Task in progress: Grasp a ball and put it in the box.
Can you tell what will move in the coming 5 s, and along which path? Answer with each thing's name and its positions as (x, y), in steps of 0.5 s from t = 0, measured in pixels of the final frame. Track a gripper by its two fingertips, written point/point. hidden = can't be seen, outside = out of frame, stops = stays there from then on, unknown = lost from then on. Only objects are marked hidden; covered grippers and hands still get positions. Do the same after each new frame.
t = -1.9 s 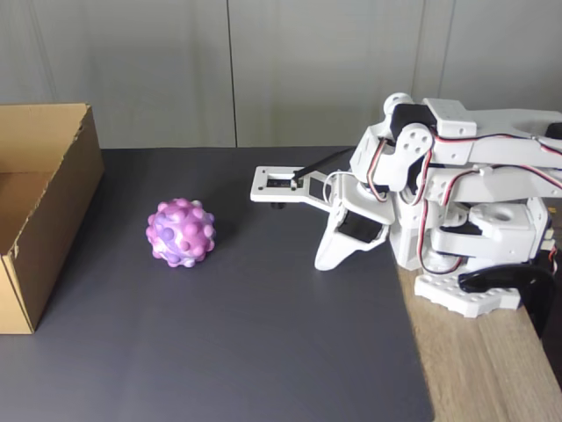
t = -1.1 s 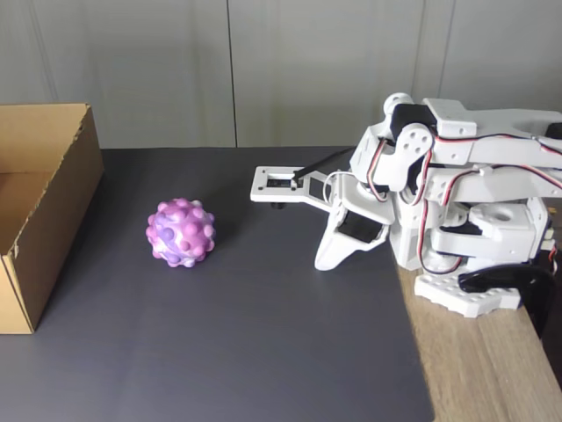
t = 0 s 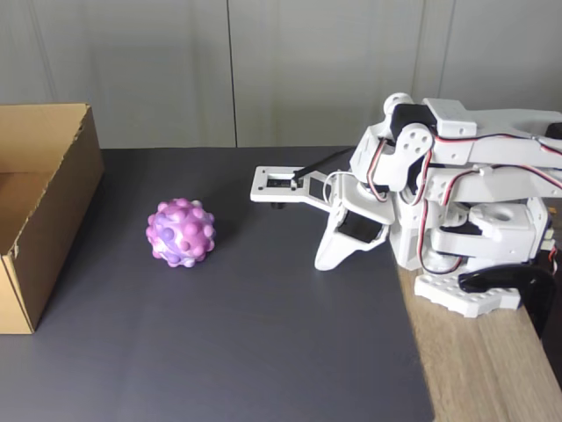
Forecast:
gripper: (197, 157)/(197, 157) (197, 157)/(197, 157) (197, 157)/(197, 157) (197, 157)/(197, 157) (198, 153)/(198, 153) (193, 111)/(193, 111) (148, 16)/(148, 16) outside (76, 27)/(84, 56) (74, 54)/(92, 110) (75, 77)/(98, 141)

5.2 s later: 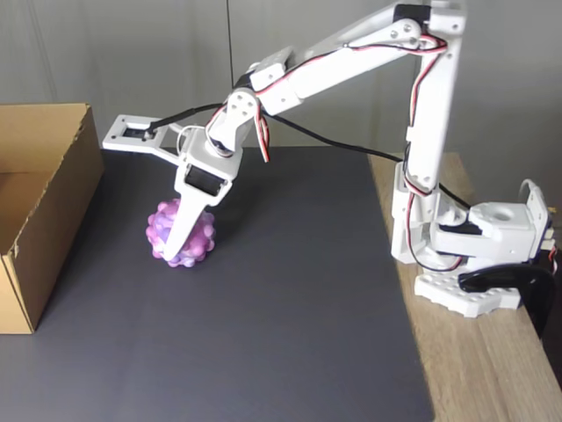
pink and purple bumpy ball: (181, 233) (179, 229) (161, 195) (107, 130) (40, 78) (5, 85) (0, 104) (0, 124) (6, 173) (3, 218) hidden
gripper: (75, 90)/(100, 152) (68, 101)/(83, 136) (59, 68)/(69, 93) outside outside outside outside outside outside outside outside

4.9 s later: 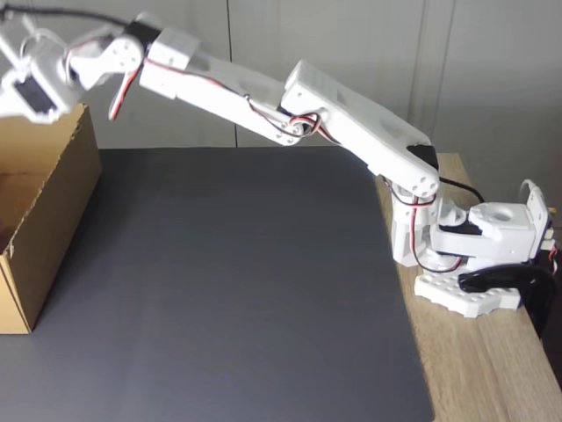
gripper: outside outside outside outside outside outside outside (175, 22)/(175, 23) (196, 52)/(196, 52) (192, 116)/(192, 116) (195, 160)/(195, 160)

